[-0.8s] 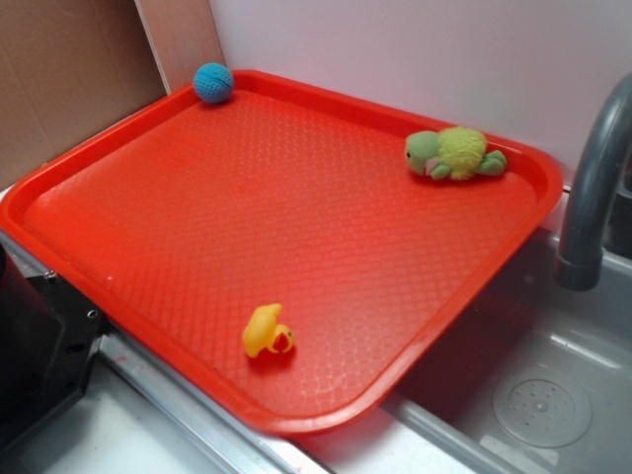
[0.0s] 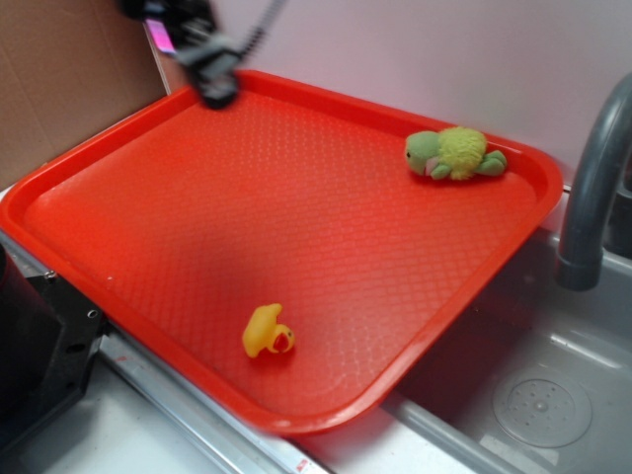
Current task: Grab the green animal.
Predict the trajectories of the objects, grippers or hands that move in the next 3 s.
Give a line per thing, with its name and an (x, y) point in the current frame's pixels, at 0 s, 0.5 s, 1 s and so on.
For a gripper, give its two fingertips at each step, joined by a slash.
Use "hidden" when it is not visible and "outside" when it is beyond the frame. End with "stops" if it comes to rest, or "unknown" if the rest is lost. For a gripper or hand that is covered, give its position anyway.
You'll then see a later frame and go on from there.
green plush turtle: (454, 154) (454, 154) (454, 154) (454, 154) (477, 151) (330, 64) (242, 12)
robot's right gripper: (176, 56)/(211, 91) (232, 68)/(263, 107) (304, 91)/(342, 135) (376, 113)/(417, 153) (432, 151)/(465, 186) (329, 102)/(352, 123) (124, 10)/(149, 24)

